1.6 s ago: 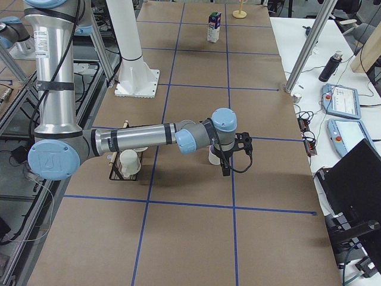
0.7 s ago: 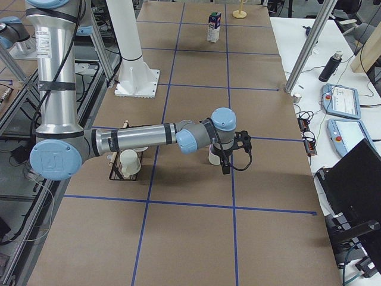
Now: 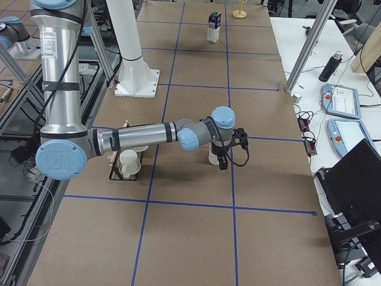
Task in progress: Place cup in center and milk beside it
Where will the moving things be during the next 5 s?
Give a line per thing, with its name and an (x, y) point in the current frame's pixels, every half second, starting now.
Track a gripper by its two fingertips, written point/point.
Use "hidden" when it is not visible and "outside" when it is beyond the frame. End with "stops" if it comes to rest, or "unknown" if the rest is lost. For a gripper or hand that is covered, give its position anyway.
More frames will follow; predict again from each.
white cup: (216, 155) (216, 155) (216, 155) (219, 144) (222, 128) (219, 101) (217, 84) (216, 82) stops
robot's right gripper: (217, 151)/(222, 167) (217, 148)/(221, 164) (218, 153)/(221, 166) (220, 156)/(220, 159) (224, 133)/(225, 134) (223, 101)/(223, 101) (213, 79)/(213, 80) (209, 78)/(209, 78) (213, 82)/(213, 82) (214, 82)/(214, 83) (220, 66)/(219, 75)

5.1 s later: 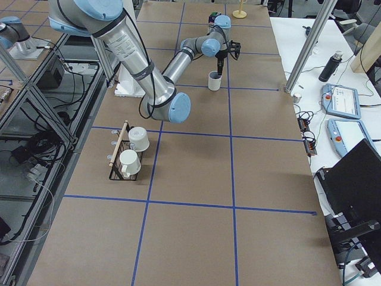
blue and white milk carton: (214, 27) (214, 27) (214, 27) (214, 27) (214, 27) (214, 28) (214, 28) (214, 30) (218, 39) (220, 50) (222, 59)
robot's left gripper: outside/(214, 1) (219, 2)/(217, 7) (219, 10)/(216, 16) (219, 12)/(215, 17) (218, 13)/(215, 18) (219, 14)/(215, 20) (218, 16)/(215, 20) (219, 16)/(217, 20) (223, 21)/(223, 24) (221, 39)/(223, 43) (224, 46)/(226, 51)
robot's right gripper: (221, 65)/(220, 75) (222, 82)/(221, 94) (218, 100)/(220, 112) (218, 102)/(220, 114) (218, 102)/(219, 114) (217, 102)/(219, 115) (217, 104)/(219, 117) (218, 107)/(220, 120) (218, 123)/(220, 136) (214, 145)/(218, 160) (211, 153)/(214, 170)

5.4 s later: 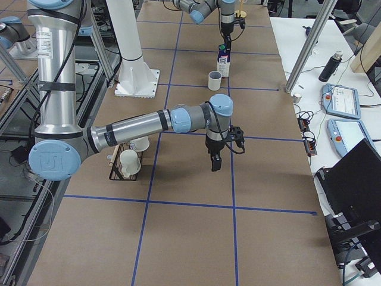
robot's left gripper: (225, 49)/(226, 54) (224, 52)/(225, 57) (223, 48)/(225, 55) (227, 31)/(229, 37) (224, 14)/(225, 20) (220, 0)/(218, 6) (216, 0)/(213, 4) (217, 1)/(213, 6) (217, 2)/(214, 6) (214, 6)/(212, 10) (212, 3)/(209, 9)
robot's right gripper: (210, 154)/(214, 170) (210, 153)/(214, 170) (211, 153)/(215, 170) (212, 153)/(215, 169) (214, 149)/(218, 166) (215, 147)/(220, 163) (217, 147)/(221, 163) (216, 144)/(221, 161) (214, 140)/(219, 157) (214, 140)/(219, 157) (214, 144)/(218, 161)

